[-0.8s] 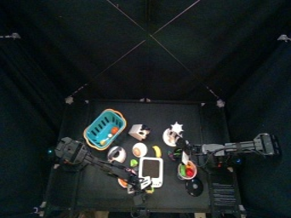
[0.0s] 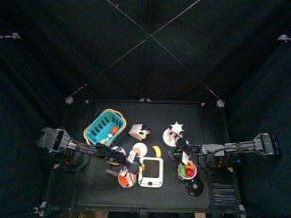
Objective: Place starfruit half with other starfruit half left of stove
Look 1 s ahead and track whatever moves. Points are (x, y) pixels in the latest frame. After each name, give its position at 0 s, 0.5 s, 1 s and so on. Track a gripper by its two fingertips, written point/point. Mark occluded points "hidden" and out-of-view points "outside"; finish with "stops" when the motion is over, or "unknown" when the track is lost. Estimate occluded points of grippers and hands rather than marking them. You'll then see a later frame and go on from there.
green starfruit half: (141, 167) (134, 163) (132, 164)
robot's left gripper: (143, 166)/(138, 173) (135, 155)/(132, 164) (134, 153)/(131, 163)

